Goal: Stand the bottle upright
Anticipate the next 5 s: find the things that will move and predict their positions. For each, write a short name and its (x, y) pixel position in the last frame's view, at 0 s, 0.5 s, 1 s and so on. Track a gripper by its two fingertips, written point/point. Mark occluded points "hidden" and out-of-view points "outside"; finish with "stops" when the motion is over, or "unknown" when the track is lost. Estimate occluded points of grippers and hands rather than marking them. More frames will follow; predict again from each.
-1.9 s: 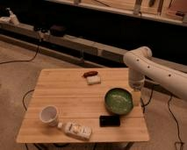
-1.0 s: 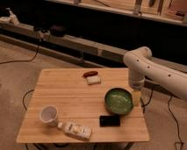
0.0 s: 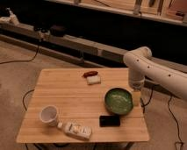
robot's right gripper: (136, 107)/(134, 90) (135, 106)/(133, 90) (117, 88)/(120, 70) (111, 84)/(115, 65) (91, 92)/(94, 73) (84, 105)/(87, 86) (84, 107)/(87, 88) (70, 118)/(74, 99) (69, 122)/(73, 104) (65, 125)/(70, 106) (64, 130)/(72, 111)

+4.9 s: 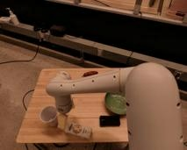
robot's right gripper: (64, 128)/(72, 109) (64, 132)/(74, 113) (64, 132)/(74, 113) (68, 136)/(78, 117) (70, 137)/(78, 117) (69, 138)/(76, 118) (69, 140)/(76, 119) (70, 138)/(76, 121) (70, 138)/(76, 122) (70, 137)/(75, 121) (70, 134)/(74, 124)

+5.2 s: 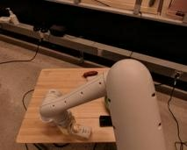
clear plastic bottle with white cap: (75, 130) (78, 129) (88, 127) (95, 116) (95, 106) (92, 101) (91, 98) (90, 96) (90, 96) (91, 97) (93, 97)
robot's right gripper: (70, 133)/(73, 124) (71, 132)/(75, 123) (82, 125)/(86, 120) (91, 114)/(93, 111) (90, 103)/(92, 100) (90, 100)/(92, 97) (89, 99)/(91, 97) (89, 93)/(91, 90) (89, 94)/(92, 91) (89, 95)/(91, 92) (92, 95)/(94, 93)

